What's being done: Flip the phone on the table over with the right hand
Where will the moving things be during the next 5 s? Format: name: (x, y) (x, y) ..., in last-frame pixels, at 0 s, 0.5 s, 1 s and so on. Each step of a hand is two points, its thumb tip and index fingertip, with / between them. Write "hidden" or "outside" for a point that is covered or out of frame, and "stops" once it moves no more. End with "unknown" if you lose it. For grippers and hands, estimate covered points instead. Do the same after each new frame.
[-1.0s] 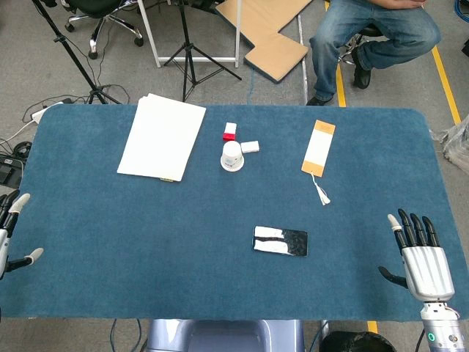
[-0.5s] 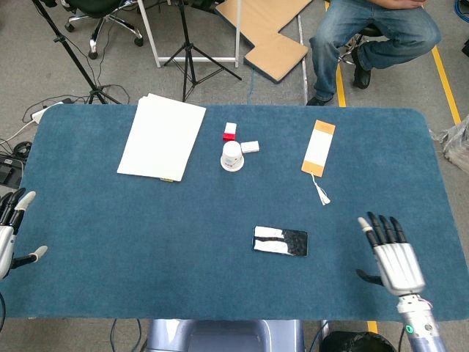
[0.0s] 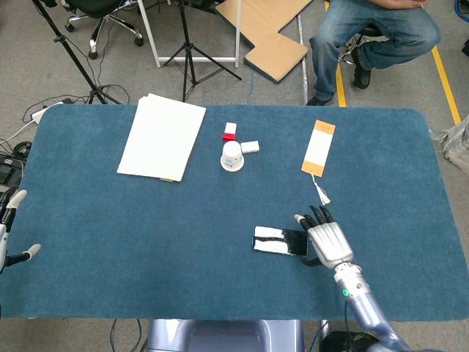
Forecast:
light blue smartphone with black screen: (280, 241) (280, 241) (280, 241) (280, 241) (281, 243) (265, 237) (251, 232) (246, 238) (249, 247) (258, 240) (260, 239)
dark smartphone with red edge: hidden hidden hidden hidden hidden hidden hidden (365, 17) (384, 25) (366, 22) (349, 23)
left robot hand: (40, 246)/(26, 191) (40, 246)/(27, 191) (40, 245)/(28, 191) (41, 245)/(28, 191) (41, 245)/(28, 191) (41, 246)/(28, 191) (40, 246)/(26, 192) (42, 246)/(29, 192) (44, 247)/(32, 193) (46, 248)/(37, 195) (46, 248)/(36, 193)
right robot hand: (302, 260)/(296, 216) (275, 257)/(266, 218) (266, 255)/(258, 220) (267, 255)/(261, 221) (267, 255)/(262, 224) (254, 252)/(251, 218) (243, 239)/(247, 209) (245, 233)/(250, 213) (250, 236)/(255, 222) (267, 227)/(271, 202) (283, 222)/(292, 176)
human hand: outside outside outside outside outside outside outside (371, 12)/(369, 23) (394, 26)/(375, 24) (373, 25)/(359, 22) (353, 27)/(343, 21)

